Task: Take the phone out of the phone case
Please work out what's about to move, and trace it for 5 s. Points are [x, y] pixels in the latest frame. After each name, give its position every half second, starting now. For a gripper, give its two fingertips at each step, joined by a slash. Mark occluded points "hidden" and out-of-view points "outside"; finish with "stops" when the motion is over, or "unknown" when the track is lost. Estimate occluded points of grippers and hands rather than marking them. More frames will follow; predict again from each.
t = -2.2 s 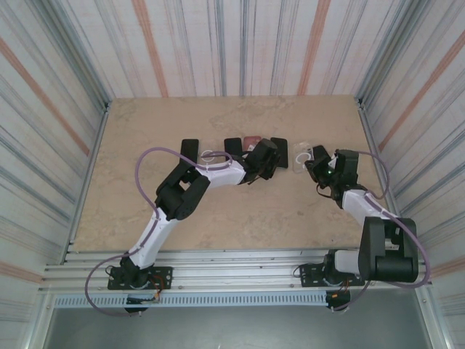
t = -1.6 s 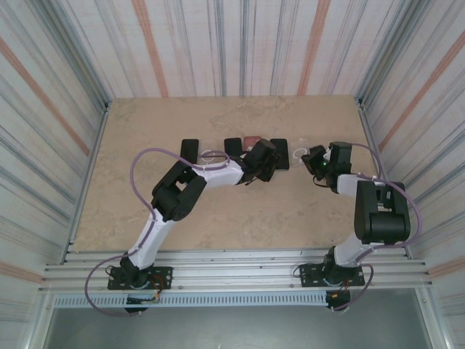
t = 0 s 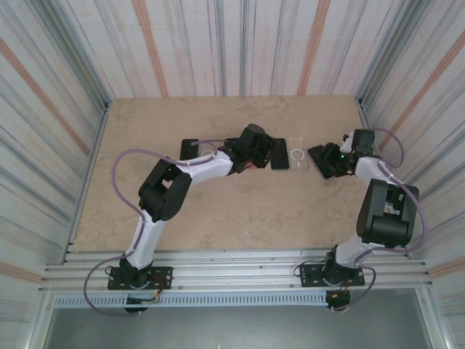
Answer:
black phone with pink edge: [324, 161] [324, 161] [324, 161] [324, 161] [327, 158] [323, 147] [303, 141] [293, 143] [283, 144] [266, 127] [264, 119]
clear phone case with white ring: [324, 161] [324, 161] [324, 161] [324, 161] [327, 158] [323, 147] [303, 141] [293, 143] [283, 144] [266, 128] [264, 120]
robot's left gripper: [270, 155]/[277, 141] [271, 151]/[281, 133] [270, 148]/[282, 130] [272, 147]/[283, 129] [273, 146]/[283, 129] [278, 137]/[291, 125] [282, 139]/[296, 132] [289, 138]/[292, 136] [281, 136]/[284, 134] [258, 116]/[259, 114] [255, 111]/[256, 109]
robot's right gripper: [315, 153]/[326, 163] [319, 158]/[341, 158] [315, 169]/[335, 163] [318, 169]/[333, 162] [322, 167]/[337, 162] [314, 151]/[330, 151] [294, 149]/[309, 147] [285, 156]/[299, 154] [282, 153]/[299, 151] [279, 146]/[290, 151] [266, 135]/[269, 139]

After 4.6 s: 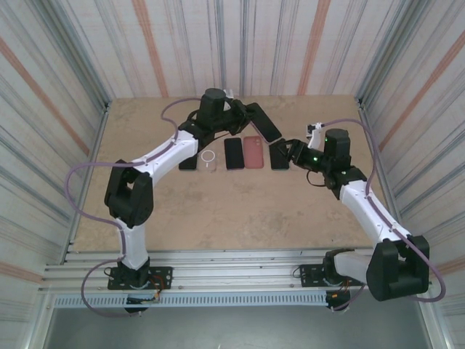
black phone with pink edge: [263, 123] [264, 118] [264, 114] [264, 110] [264, 108] [262, 107] [260, 107] [255, 109] [248, 110] [241, 112] [239, 116]
clear phone case with white ring: [263, 124] [264, 119] [264, 115] [264, 111] [264, 109] [262, 108] [260, 108] [255, 109] [248, 111] [241, 112] [239, 116]
robot's left gripper: [256, 114]/[257, 112] [256, 109]/[257, 107] [256, 104]/[257, 102] [256, 104]/[256, 101] [255, 102]/[255, 99] [253, 101]/[252, 98] [251, 101]/[251, 99] [251, 102]/[252, 100] [238, 95]/[238, 93] [238, 98]/[239, 98] [237, 102]/[238, 103]
robot's right gripper: [275, 146]/[285, 151] [266, 132]/[269, 137] [268, 127]/[268, 129] [267, 125]/[268, 126] [268, 126]/[269, 126] [267, 125]/[268, 126] [266, 127]/[266, 128] [267, 129]/[269, 132] [276, 133]/[280, 134] [261, 139]/[264, 135] [255, 143]/[256, 140]

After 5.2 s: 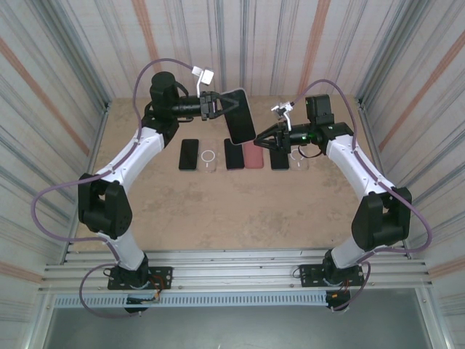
robot's right gripper: [254, 143]/[255, 140] [252, 141]/[252, 140] [250, 143]/[250, 141] [246, 149]/[246, 147] [246, 148]/[247, 146] [245, 147]/[246, 145] [245, 143]/[245, 140] [243, 141]/[245, 135] [246, 134]/[249, 133] [244, 130]/[244, 132] [244, 129]/[244, 130]

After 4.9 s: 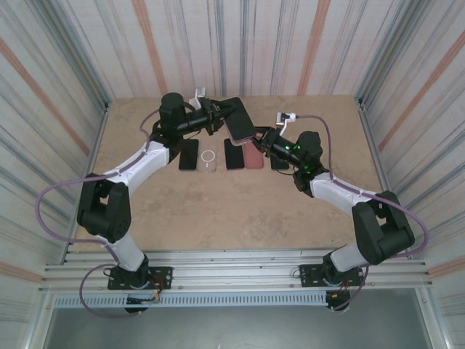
black phone with pink edge: [238, 119] [238, 123] [240, 119] [241, 117] [243, 115] [243, 114] [243, 112] [243, 110] [243, 108] [243, 105] [253, 111]
clear phone case with white ring: [238, 121] [238, 124] [240, 121] [242, 120] [243, 118] [243, 117] [243, 116] [250, 117] [258, 118] [266, 119] [300, 133]
robot's left gripper: [235, 110]/[235, 106] [236, 118]/[237, 104] [231, 130]/[233, 115] [238, 137]/[240, 124] [240, 137]/[241, 123] [240, 135]/[241, 122] [238, 130]/[239, 119] [239, 123]/[239, 118] [238, 121]/[239, 119] [238, 114]/[239, 112] [245, 120]/[245, 118]
robot's right gripper: [244, 129]/[244, 130] [245, 130]/[246, 131] [247, 127]/[247, 128] [248, 123]/[249, 124] [249, 123]/[249, 124] [248, 122]/[248, 123] [247, 122]/[248, 123] [247, 121]/[247, 123] [248, 126]/[248, 127] [271, 125]/[271, 127] [320, 137]/[321, 139]

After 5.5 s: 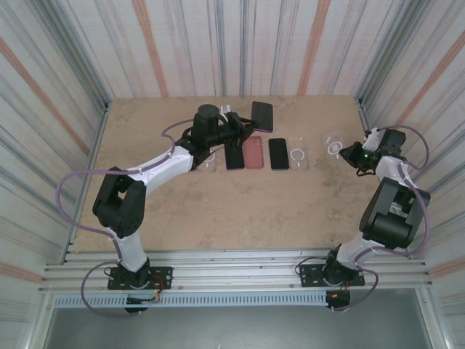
black phone with pink edge: [262, 117] [262, 118] [263, 118] [265, 116] [266, 116] [268, 114] [271, 111] [272, 108] [296, 120] [327, 139] [325, 151]
clear phone case with white ring: [335, 148] [341, 150] [345, 150] [343, 154] stops
robot's left gripper: [257, 125]/[257, 123] [257, 125]/[258, 123] [259, 126]/[259, 124] [261, 124]/[261, 122] [261, 124]/[262, 122] [263, 126]/[264, 124] [266, 121]/[267, 119] [267, 117]/[268, 115] [267, 123]/[269, 110] [264, 122]/[266, 109] [261, 124]/[265, 110]
robot's right gripper: [339, 151]/[341, 153] [347, 155]/[348, 156] [349, 152]/[351, 153] [350, 154]/[357, 158] [335, 133]/[345, 138] [289, 124]/[295, 132] [276, 120]/[277, 124] [275, 115]/[275, 116] [297, 124]/[297, 125] [330, 147]/[330, 148] [331, 155]/[331, 157]

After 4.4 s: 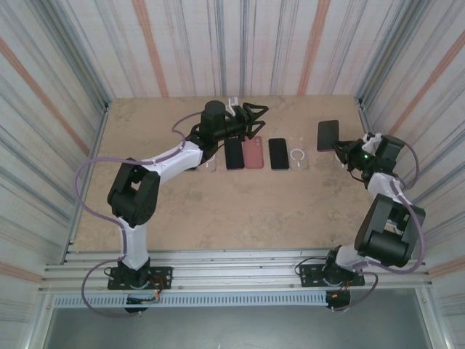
black phone with pink edge: [328, 136] [325, 151] [325, 151] [325, 152] [325, 153] stops
robot's left gripper: [264, 122]/[266, 109] [262, 122]/[265, 109] [261, 129]/[265, 113] [260, 131]/[266, 116] [261, 130]/[267, 115] [261, 130]/[267, 115] [262, 130]/[268, 115] [262, 130]/[268, 115] [257, 129]/[263, 114] stops
robot's right gripper: [331, 142]/[331, 143] [330, 155]/[330, 156] [330, 155]/[330, 156] [327, 153]/[327, 155] [328, 159]/[329, 164] [328, 158]/[330, 165] [329, 157]/[332, 166] [331, 156]/[335, 165] [325, 152]/[335, 162] [319, 157]/[337, 158] [313, 159]/[333, 157]

